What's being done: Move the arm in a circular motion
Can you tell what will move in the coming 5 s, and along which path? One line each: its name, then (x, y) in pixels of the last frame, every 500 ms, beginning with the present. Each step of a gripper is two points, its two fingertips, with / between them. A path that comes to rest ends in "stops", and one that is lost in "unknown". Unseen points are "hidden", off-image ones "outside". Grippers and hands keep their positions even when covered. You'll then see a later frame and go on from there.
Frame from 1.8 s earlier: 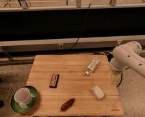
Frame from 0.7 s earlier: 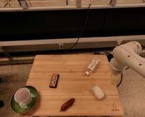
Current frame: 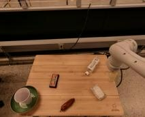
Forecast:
robot's right gripper: (109, 81)/(105, 65) (105, 77)/(101, 62) (98, 75)/(93, 60) (94, 72)/(89, 58) (91, 71)/(86, 57) (85, 72)/(80, 58) (84, 72)/(79, 59) (79, 73)/(73, 60) (75, 73)/(70, 60) (73, 74)/(67, 61) (71, 75)/(65, 61)

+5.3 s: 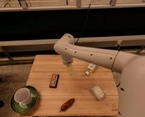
robot's right gripper: (71, 75)/(65, 62) (70, 75)/(65, 62) (69, 75)/(65, 62) (70, 77)/(67, 63) (70, 78)/(68, 64) (75, 80)/(73, 66) (77, 80)/(75, 65) (80, 77)/(77, 64) (82, 76)/(79, 62) (84, 74)/(81, 61) (86, 74)/(82, 61)

